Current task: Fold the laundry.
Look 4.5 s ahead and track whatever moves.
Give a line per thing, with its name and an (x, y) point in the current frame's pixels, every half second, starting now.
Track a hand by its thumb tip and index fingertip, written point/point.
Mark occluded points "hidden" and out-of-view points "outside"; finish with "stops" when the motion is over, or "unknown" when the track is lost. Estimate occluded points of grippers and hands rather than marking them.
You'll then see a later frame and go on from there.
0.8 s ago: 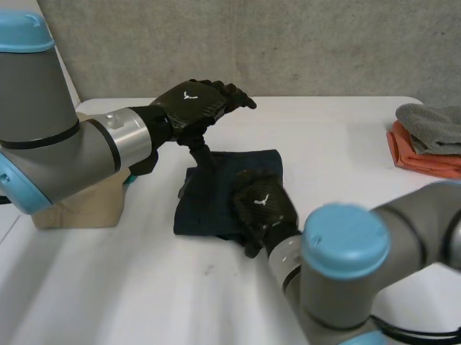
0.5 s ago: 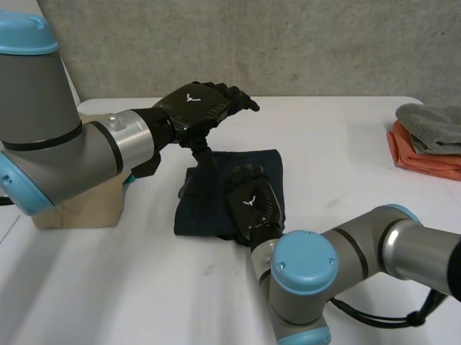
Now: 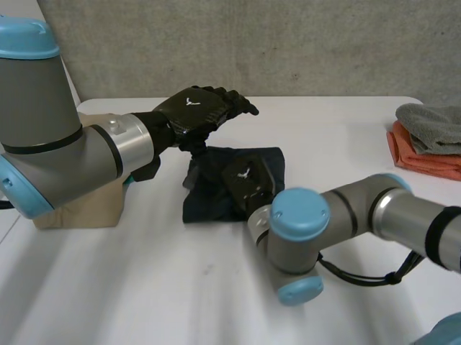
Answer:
dark navy garment: (234, 185) (318, 131) (426, 75) (431, 135) (427, 142) (427, 131) (438, 86) (438, 116) (437, 126) (437, 126)
left black-gloved robot hand: (212, 177)/(257, 113) (209, 173)/(254, 106) (216, 165)/(261, 95) (225, 178)/(272, 109) (224, 185)/(270, 117) (222, 190)/(268, 122) (221, 189)/(267, 120) (222, 192)/(267, 124) (220, 192)/(267, 122) (122, 127)/(131, 52)
right black-gloved robot hand: (233, 198)/(229, 160) (333, 115)/(328, 76) outside outside outside outside outside outside outside (297, 137)/(278, 56)

